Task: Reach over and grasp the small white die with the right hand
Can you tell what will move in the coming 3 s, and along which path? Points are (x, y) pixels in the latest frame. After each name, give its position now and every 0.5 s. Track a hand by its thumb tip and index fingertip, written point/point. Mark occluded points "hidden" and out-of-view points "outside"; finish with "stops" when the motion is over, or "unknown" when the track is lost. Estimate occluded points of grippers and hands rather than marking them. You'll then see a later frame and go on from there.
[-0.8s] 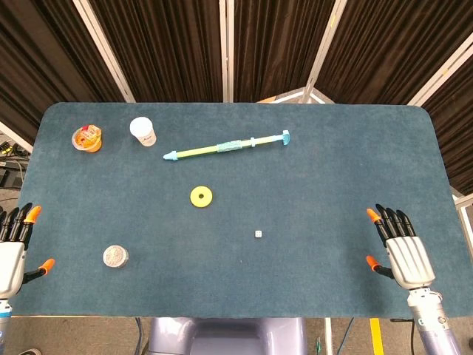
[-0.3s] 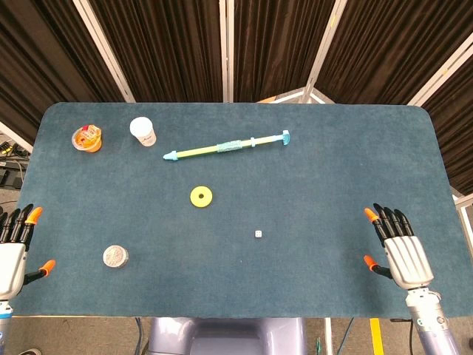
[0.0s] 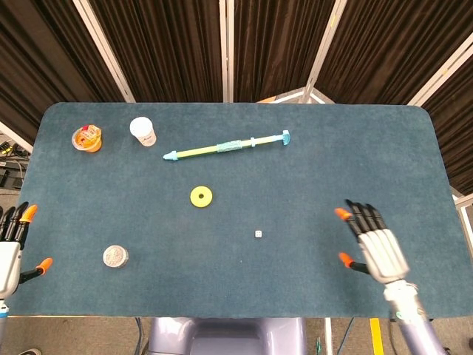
small white die: (258, 234) (258, 234) (258, 234) (258, 234) (258, 234) (258, 233) (268, 218)
left hand: (50, 260)/(35, 206) (48, 258)/(33, 204) (47, 256)/(31, 203) (46, 255)/(30, 202) (45, 255)/(29, 202) stops
right hand: (341, 254)/(337, 210) (290, 248)/(285, 219) (265, 248)/(260, 223) (260, 245)/(257, 225) (259, 241)/(258, 227) (259, 238)/(259, 229) (269, 223)/(269, 214)

